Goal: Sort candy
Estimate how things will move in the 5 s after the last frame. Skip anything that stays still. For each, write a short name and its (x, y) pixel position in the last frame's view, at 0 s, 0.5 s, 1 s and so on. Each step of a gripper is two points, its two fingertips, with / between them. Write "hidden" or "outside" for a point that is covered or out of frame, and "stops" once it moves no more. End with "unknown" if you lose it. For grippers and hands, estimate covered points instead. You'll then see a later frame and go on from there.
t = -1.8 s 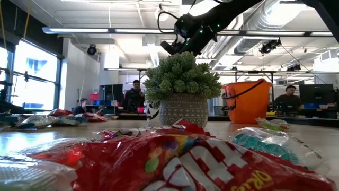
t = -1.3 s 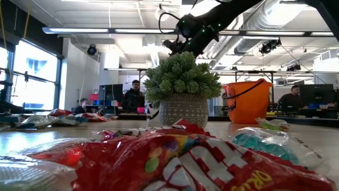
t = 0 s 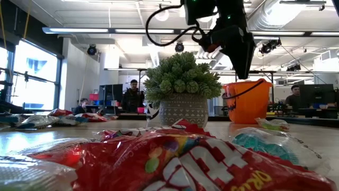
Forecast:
green candy in clear wrapper: (273, 125) (273, 125) (273, 125) (273, 125) (273, 125) (273, 125) (272, 125) (271, 125) (269, 124) (257, 108) (232, 66)
robot's right gripper: (244, 78)/(247, 78) (263, 64)/(267, 63) (274, 50)/(279, 50) (267, 20)/(273, 23) (277, 57)/(285, 61) (284, 97)/(293, 101) (280, 113)/(289, 117) (279, 122)/(288, 126) (273, 133)/(281, 137) (276, 132)/(276, 132) (246, 86)/(246, 86)

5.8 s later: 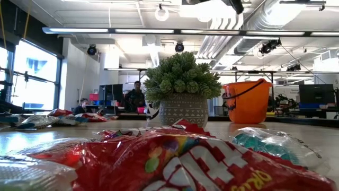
green candy in clear wrapper: (193, 1) hidden hidden hidden hidden hidden hidden hidden (173, 6) hidden hidden
robot's right gripper: (195, 1)/(195, 1) (180, 3)/(180, 3) outside outside outside outside outside outside (205, 1)/(210, 9) (221, 19)/(226, 26) (223, 21)/(228, 27)

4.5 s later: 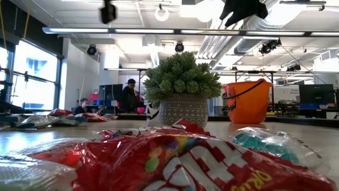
robot's left gripper: outside outside outside outside outside (94, 50)/(97, 47) (100, 72)/(103, 72) (104, 99)/(106, 99) (110, 97)/(112, 97) (108, 100)/(110, 100) (107, 106)/(108, 107)
robot's right gripper: (221, 19)/(226, 26) (223, 21)/(228, 27) (223, 21)/(228, 27) (223, 21)/(228, 27) (223, 24)/(227, 29) (232, 32)/(236, 36) (235, 42)/(240, 45) (233, 49)/(239, 51) (234, 52)/(240, 54) stops

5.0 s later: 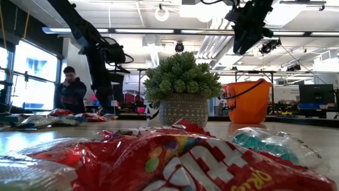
green plastic bucket: hidden (1, 36) (1, 36) (3, 40) (6, 45) (7, 49) stops
robot's left gripper: (107, 106)/(108, 107) (109, 105)/(109, 107) (112, 99)/(113, 100) (112, 105)/(112, 106) (111, 110)/(111, 112) (111, 113)/(111, 115) (110, 116)/(110, 117) (109, 118)/(109, 118) (111, 104)/(111, 104) (113, 92)/(113, 92) (110, 110)/(110, 110)

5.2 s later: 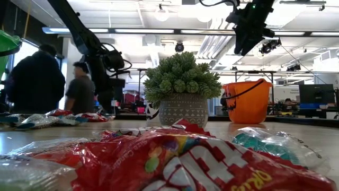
pink candy in clear wrapper: (108, 117) (108, 117) (108, 117) (109, 117) (105, 93) (91, 47) hidden hidden hidden hidden hidden
robot's left gripper: (111, 112)/(112, 113) (110, 114)/(112, 117) (108, 121)/(110, 123) (108, 122)/(108, 122) (114, 93)/(114, 93) (95, 43)/(95, 43) outside outside outside (59, 58)/(61, 57) (67, 70)/(69, 70)
robot's right gripper: (236, 54)/(242, 56) (236, 54)/(242, 56) (236, 54)/(242, 56) (236, 54)/(242, 56) (236, 54)/(242, 56) (244, 57)/(250, 58) (260, 59)/(265, 60) (258, 57)/(262, 58) (256, 57)/(260, 57) (249, 55)/(253, 56) (236, 53)/(241, 55)

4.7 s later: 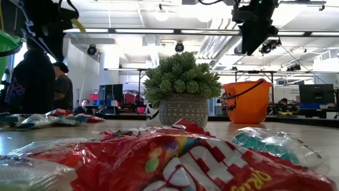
robot's left gripper: (59, 61)/(61, 61) (71, 79)/(74, 80) (76, 93)/(78, 94) (84, 104)/(87, 105) (85, 110)/(90, 111) (85, 110)/(91, 111) (104, 108)/(110, 106) (94, 107)/(100, 108) (98, 97)/(102, 98) (82, 116)/(85, 118) (78, 116)/(82, 118)
robot's right gripper: (243, 54)/(248, 56) (236, 54)/(242, 56) (237, 54)/(242, 56) (237, 54)/(242, 56) (237, 54)/(243, 56) stops

